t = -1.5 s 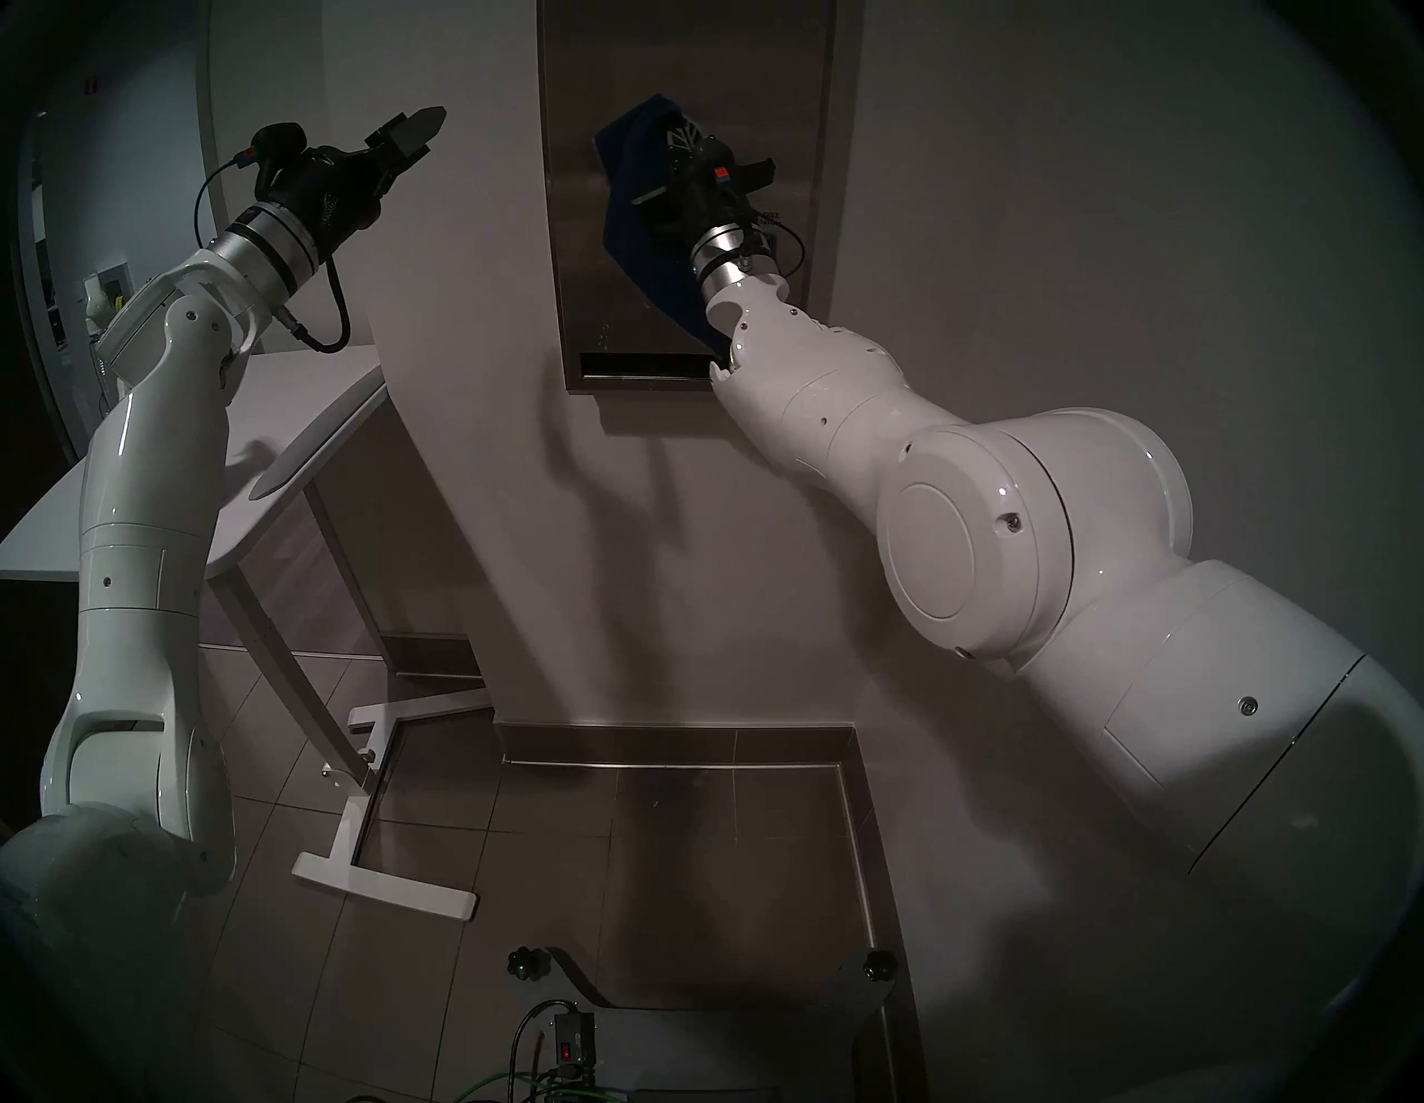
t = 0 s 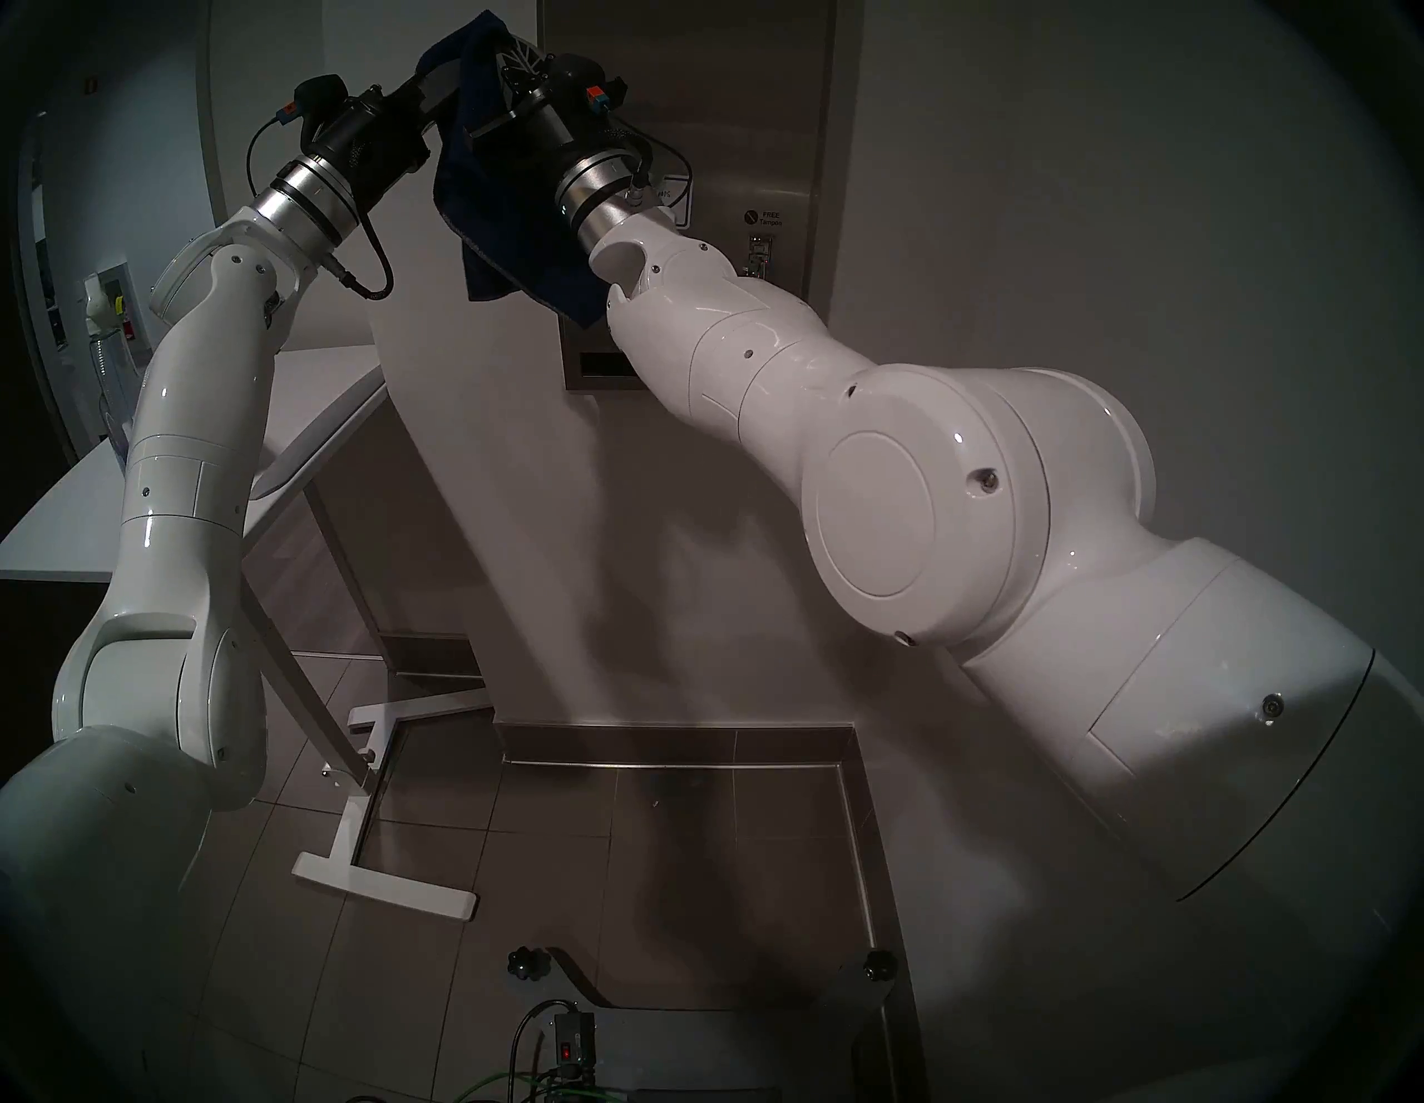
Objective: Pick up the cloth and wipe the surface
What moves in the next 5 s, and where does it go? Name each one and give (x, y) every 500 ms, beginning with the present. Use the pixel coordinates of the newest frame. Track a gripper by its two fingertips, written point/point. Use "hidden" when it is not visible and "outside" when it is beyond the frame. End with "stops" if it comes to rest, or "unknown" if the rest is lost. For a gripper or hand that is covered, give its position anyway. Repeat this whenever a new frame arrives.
dark blue cloth: (516, 180) (474, 195) (432, 209) (387, 262) (300, 291) (272, 290) (235, 289) (233, 322) (241, 342) (249, 362) (260, 375)
robot's left gripper: (436, 75)/(437, 73) (416, 89)/(417, 88) (388, 98)/(390, 97) (342, 149)/(344, 149) (269, 183)/(272, 183) (237, 200)/(239, 201) (210, 182)/(212, 183) (224, 229)/(226, 230) (246, 257)/(247, 259) (232, 277)/(234, 279) (230, 278)/(231, 280)
robot's right gripper: (518, 52)/(516, 53) (556, 104)/(552, 105) (642, 177)/(579, 193) (681, 219)/(622, 229) (700, 249)/(645, 255) (705, 263)/(652, 266) stops

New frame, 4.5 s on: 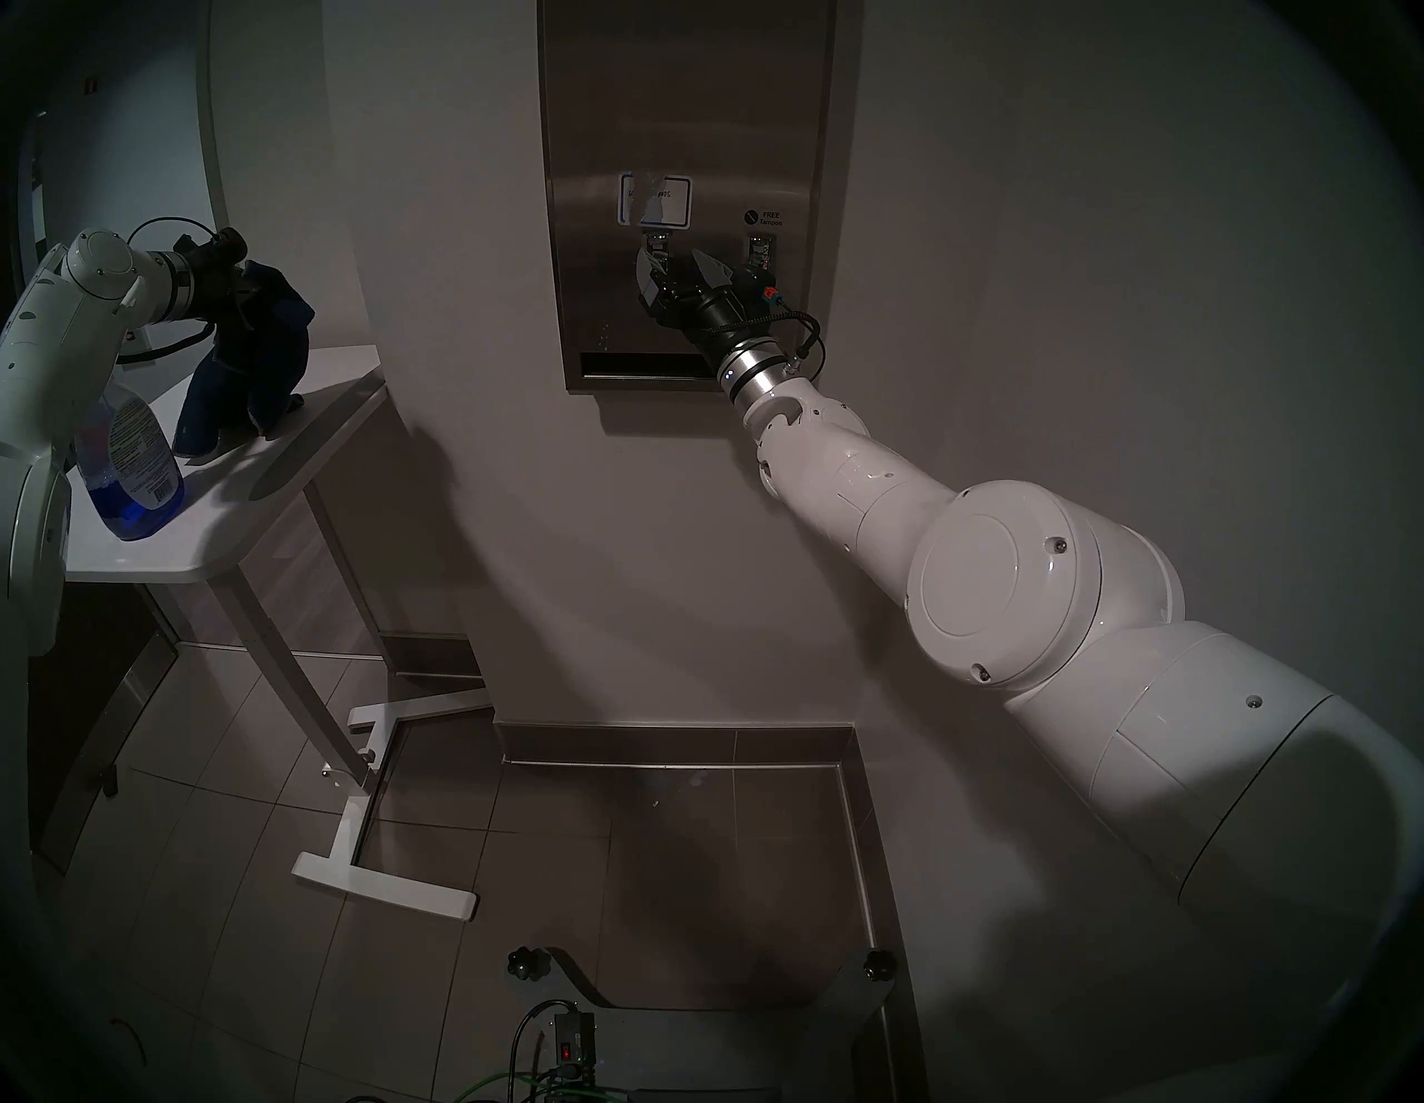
dark blue cloth: (249, 362) (260, 375) (279, 374) (279, 379) (287, 380) stops
robot's left gripper: (232, 277)/(234, 279) (230, 278)/(231, 280) (238, 233)/(268, 284) (228, 232)/(250, 286) (213, 287)/(213, 290) (246, 258)/(247, 264) (291, 148)/(292, 150) (325, 64)/(327, 65) (381, 80)/(382, 80) (424, 99)/(426, 98) (432, 108)/(433, 107)
robot's right gripper: (711, 272)/(661, 270) (711, 272)/(661, 269) (711, 272)/(663, 269) (712, 274)/(663, 271) (714, 286)/(667, 283) (717, 297)/(671, 294) (718, 299)/(672, 294) (721, 298)/(676, 287) (732, 295)/(689, 276) (739, 284)/(696, 259) (750, 368)/(710, 338)

